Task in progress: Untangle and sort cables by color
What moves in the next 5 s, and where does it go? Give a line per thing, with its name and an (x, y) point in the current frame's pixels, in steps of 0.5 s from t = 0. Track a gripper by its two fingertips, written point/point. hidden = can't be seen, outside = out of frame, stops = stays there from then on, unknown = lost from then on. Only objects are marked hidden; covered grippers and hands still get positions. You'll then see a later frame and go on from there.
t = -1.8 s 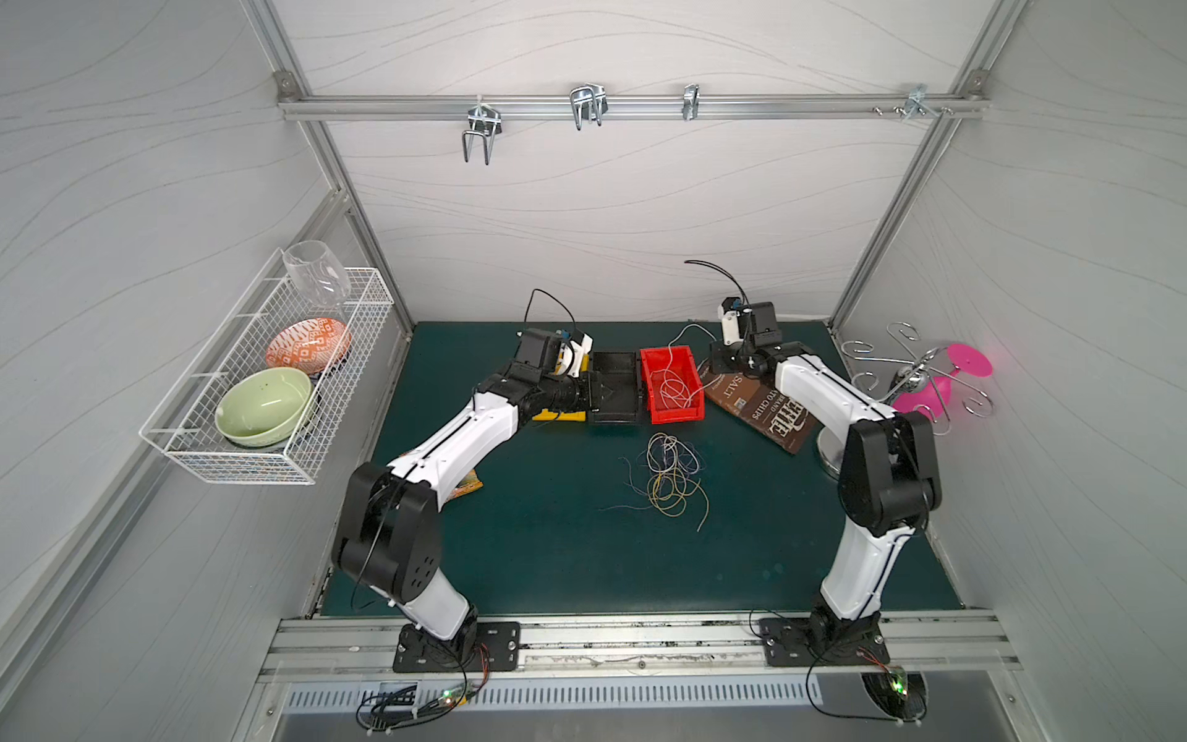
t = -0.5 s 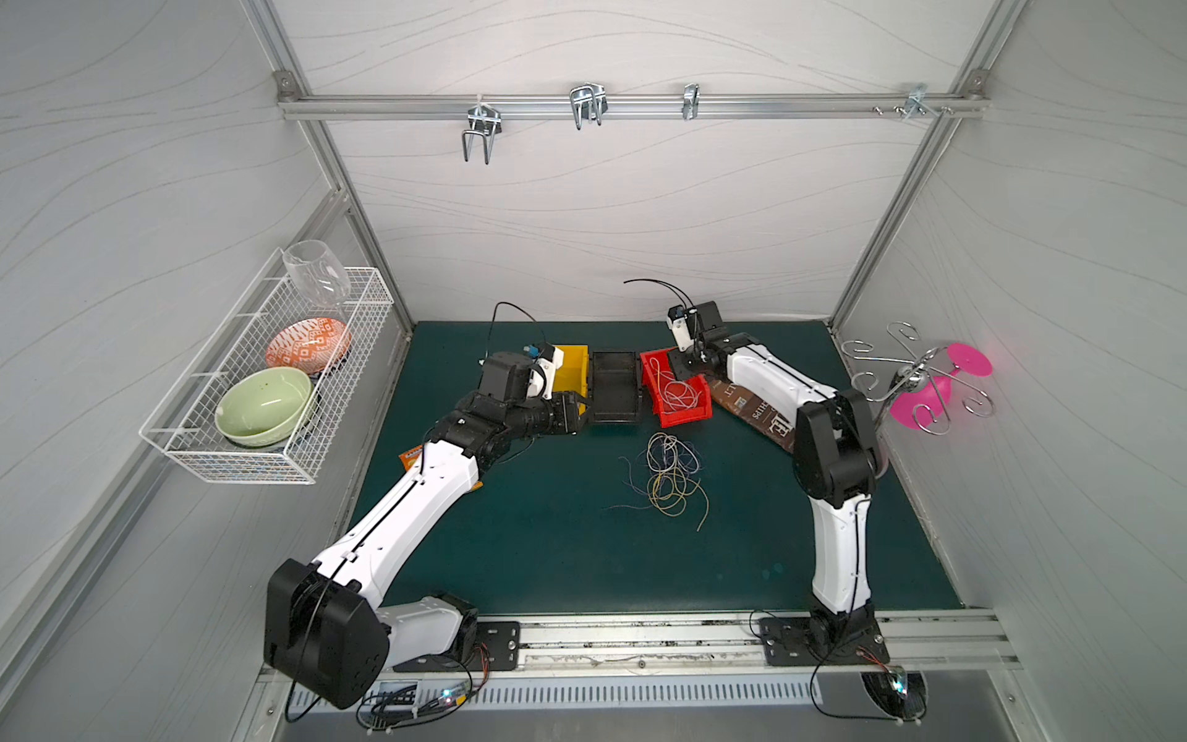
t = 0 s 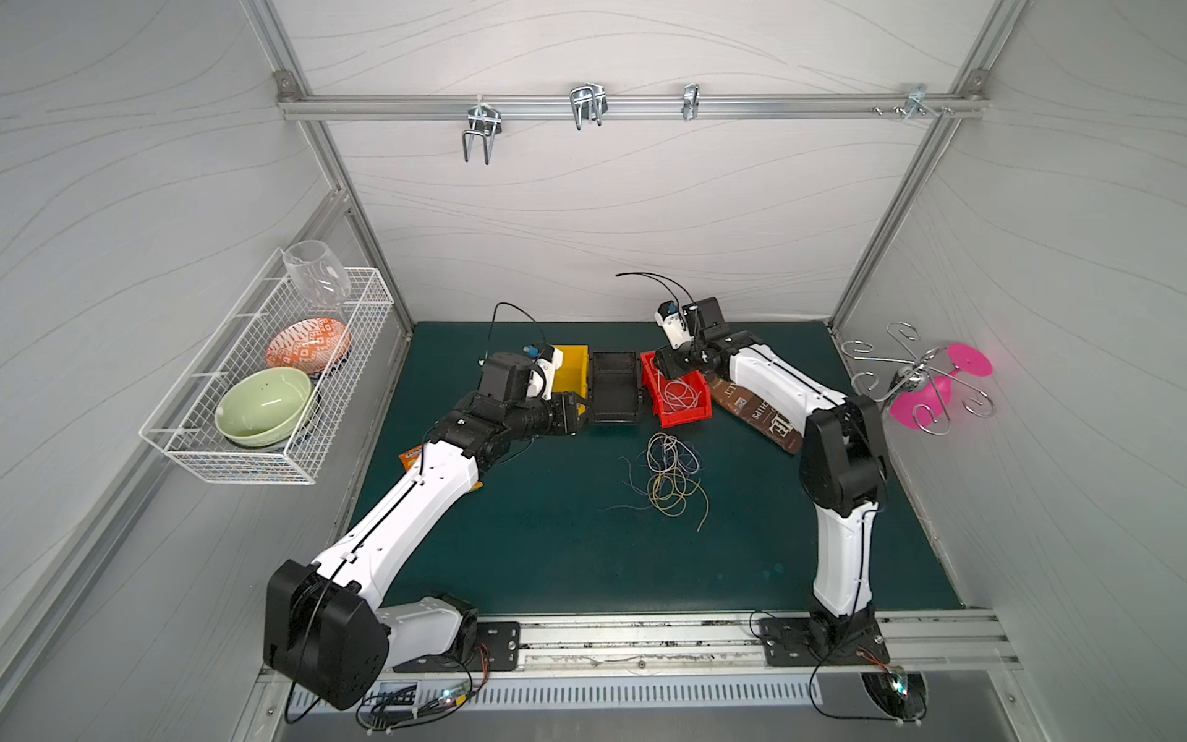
white cable: (671, 458) (671, 458) (671, 458) (671, 458) (671, 458) (671, 458) (671, 458) (671, 458) (671, 458) (667, 453) (664, 423)
left gripper: (588, 403)/(588, 421) (586, 406)/(586, 425) (584, 406)/(584, 427) (579, 411)/(579, 432) (579, 412)/(579, 432) (576, 414)/(576, 435) (574, 424)/(574, 446) (575, 434)/(575, 454) (573, 434)/(573, 454) (576, 434)/(576, 454) (609, 429)/(607, 448)
right gripper: (660, 369)/(671, 377) (662, 382)/(670, 388) (666, 370)/(675, 377) (706, 376)/(710, 383) (684, 389)/(688, 394) (675, 391)/(679, 399) (692, 398)/(696, 410) (678, 428)/(683, 442) (668, 437)/(672, 447) (666, 429)/(668, 434) (676, 386)/(678, 390)

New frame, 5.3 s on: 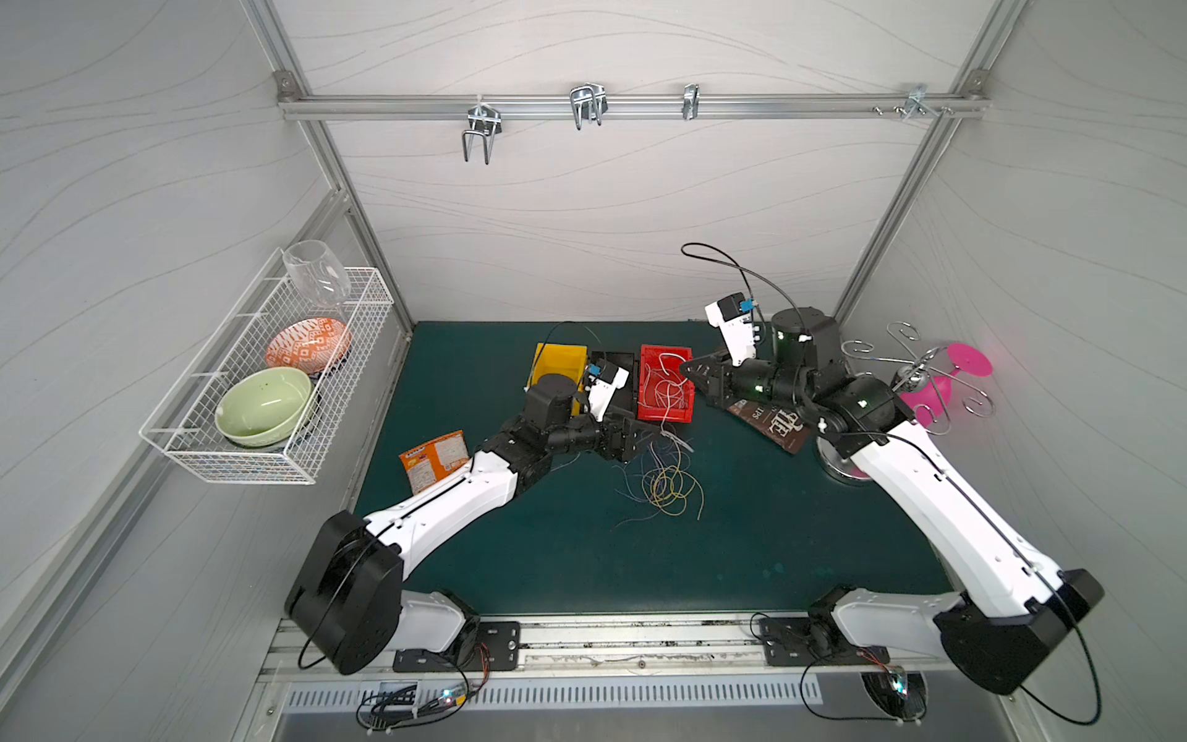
white cable: (668, 401) (668, 401) (662, 419) (645, 413) (624, 410) (606, 398) (572, 348) (586, 377) (614, 407) (630, 403) (627, 401)
left gripper: (649, 430)/(644, 451) (670, 432)/(662, 447) (647, 429)/(645, 432) (622, 421)/(620, 425) (601, 412)/(600, 416) (578, 391)/(578, 396) (537, 356)/(537, 362) (552, 376)/(552, 381) (580, 395)/(580, 399) (596, 393)/(596, 397) (597, 393)/(597, 397)
right gripper: (681, 367)/(683, 371) (679, 367)/(681, 371) (725, 382)/(731, 397) (684, 448)/(692, 464) (655, 467)/(659, 478) (645, 471)/(648, 477) (644, 471)/(647, 477) (671, 431)/(678, 442) (682, 402)/(691, 415) (660, 403)/(667, 412) (642, 400)/(646, 407)

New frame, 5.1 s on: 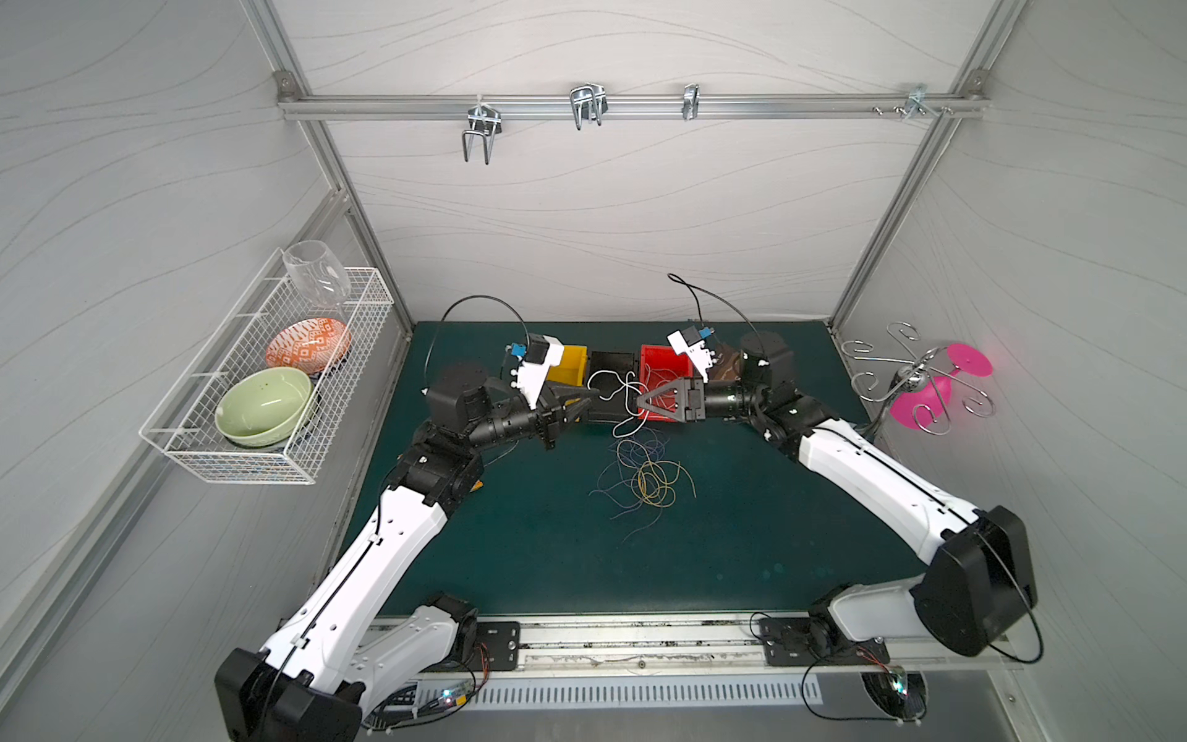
white cable: (627, 401) (639, 395) (652, 390) (664, 384) stops
left gripper: (597, 393)/(597, 397) (587, 399)/(585, 409) (576, 406)/(572, 422) (566, 412)/(560, 434) (568, 413)/(562, 435) (569, 414)/(564, 436) (569, 414)/(564, 436) (569, 414)/(564, 436) (571, 415)/(565, 437) (574, 425)/(569, 446) (580, 443)/(575, 461)
right gripper: (638, 399)/(642, 406) (652, 390)/(655, 396) (665, 382)/(669, 386) (679, 373)/(683, 377) (665, 373)/(670, 377) (651, 373)/(657, 378) (663, 374)/(671, 381) (662, 377)/(671, 384) (673, 365)/(683, 375) (672, 376)/(682, 387) (658, 409)/(668, 420)

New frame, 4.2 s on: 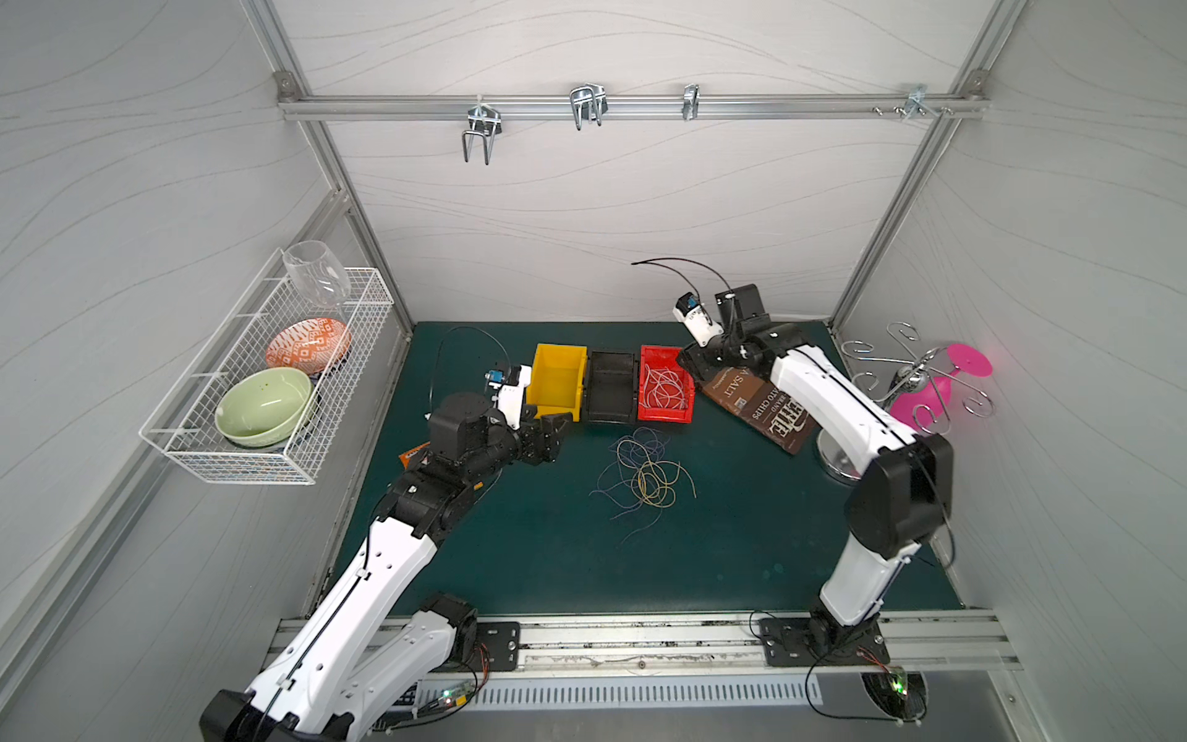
yellow cable: (651, 477) (650, 475) (648, 474) (647, 473) (644, 458) (639, 418) (637, 402) (641, 394) (627, 381) (615, 374) (607, 371)
yellow cable: (658, 486) (658, 486) (658, 486) (658, 486) (654, 481) (642, 468) stops
left gripper: (571, 416)/(566, 438) (577, 433)/(572, 453) (582, 451)/(578, 468) (587, 463)/(583, 478) (592, 451)/(588, 466) (609, 420)/(605, 436) (627, 413)/(623, 430) (630, 407)/(627, 424) (604, 421)/(600, 441) (582, 437)/(578, 459) (566, 449)/(562, 473)
right gripper: (679, 358)/(690, 369) (665, 391)/(676, 402) (652, 425)/(661, 436) (641, 447)/(649, 457) (643, 427)/(646, 433) (651, 383)/(653, 387) (654, 379)/(656, 383) (657, 376)/(659, 379) (641, 367)/(643, 371) (626, 366)/(629, 370) (616, 367)/(621, 371)

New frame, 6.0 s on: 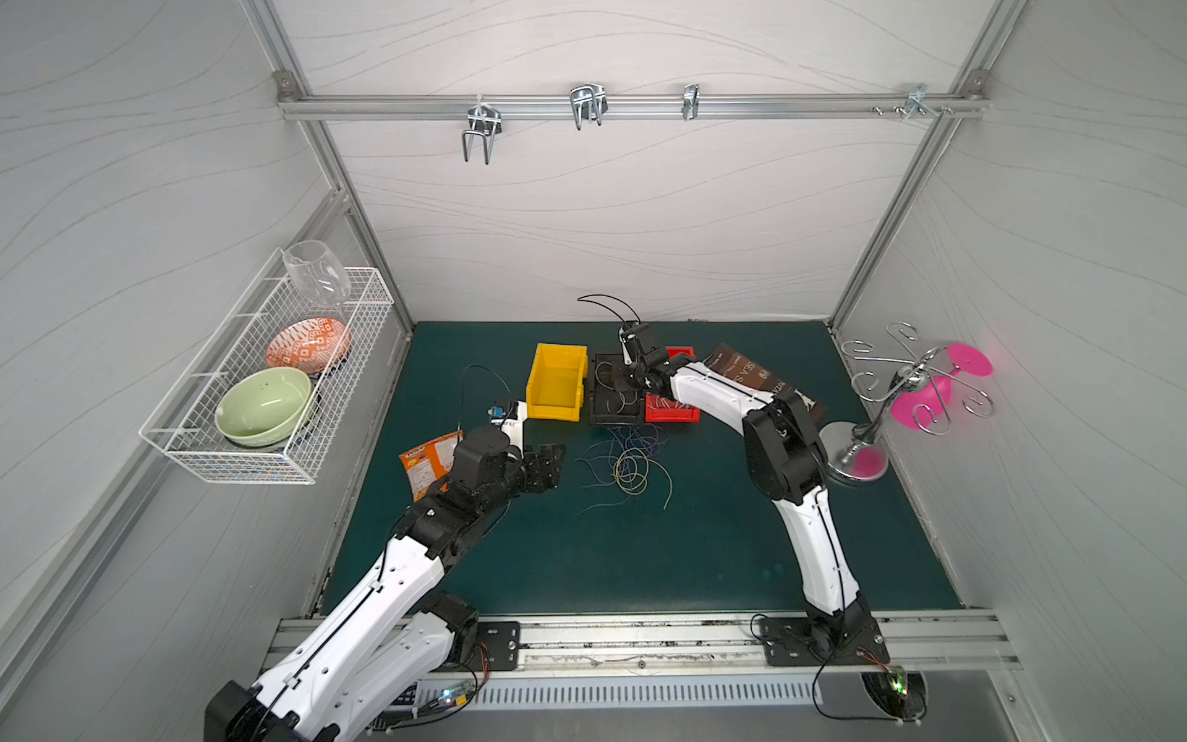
yellow cable: (636, 475) (636, 475) (636, 475) (636, 475) (636, 475) (646, 445) (658, 404) (662, 394) (660, 395) (652, 394) (645, 395)
dark blue cables: (625, 454) (625, 454) (625, 454) (625, 454) (622, 454) (629, 445) (641, 436) stops
left gripper: (566, 449)/(562, 473) (571, 454)/(567, 476) (576, 458)/(573, 478) (581, 462)/(577, 480) (581, 462)/(577, 480) (591, 443)/(587, 461) (619, 403)/(615, 422) (640, 385)/(637, 400) (645, 377)/(644, 386) (636, 375)/(634, 380) (634, 375)/(632, 380)
right gripper: (621, 378)/(631, 382) (630, 409)/(638, 415) (638, 439)/(646, 448) (645, 464)/(652, 474) (642, 464)/(648, 470) (657, 429)/(660, 434) (666, 381)/(668, 386) (672, 369)/(675, 377) (677, 375)/(683, 386) (711, 420)/(719, 438) (677, 454)/(684, 469)

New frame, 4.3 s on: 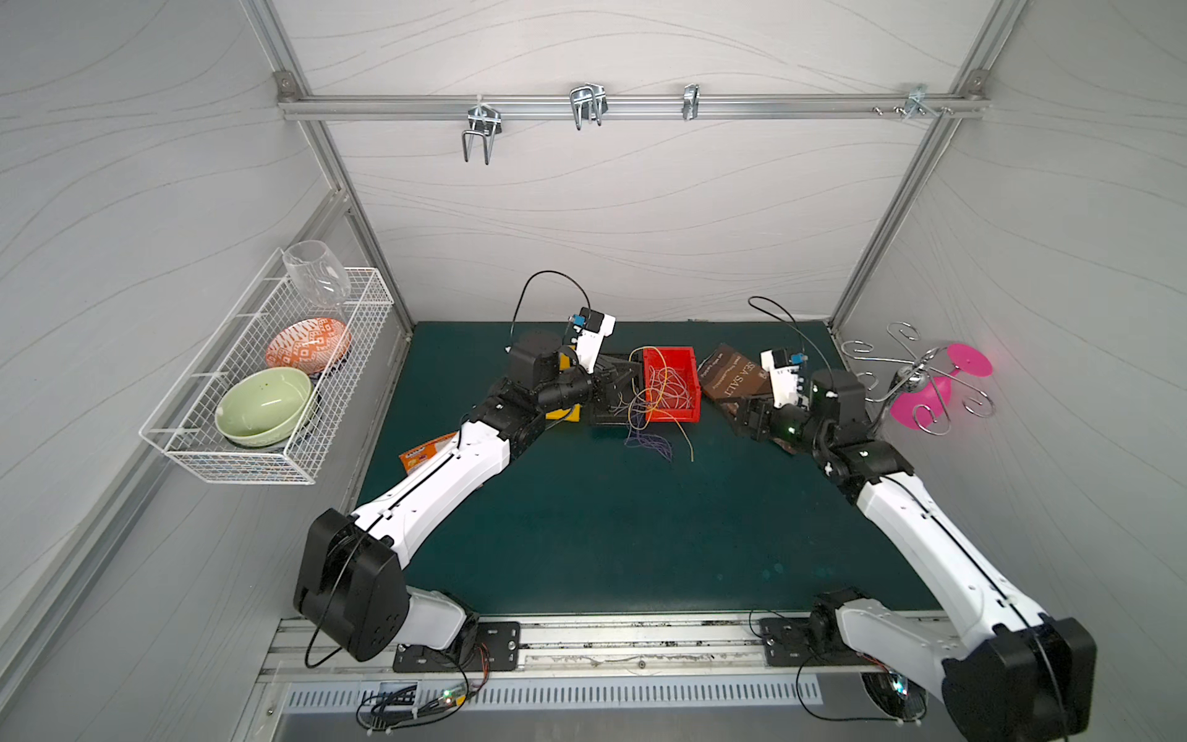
yellow cable: (655, 393) (648, 395) (638, 397) (615, 382) (564, 365) (569, 368) (586, 368) (590, 370) (598, 360) (614, 360) (618, 372)
left gripper: (636, 375)/(634, 380) (635, 375)/(633, 380) (631, 375)/(630, 380) (595, 358)/(593, 364) (539, 339)/(538, 345) (543, 334)/(543, 340) (563, 341)/(563, 347) (569, 345)/(569, 350) (581, 341)/(581, 347) (601, 339)/(601, 345) (608, 357)/(608, 362)
right gripper: (725, 406)/(733, 425) (691, 441)/(698, 457) (653, 454)/(658, 464) (665, 449)/(668, 454) (692, 444)/(695, 450) (693, 431)/(700, 446) (658, 424)/(670, 441) (637, 413)/(650, 431) (674, 427)/(688, 450) (703, 440)/(718, 464) (703, 442)/(718, 466)

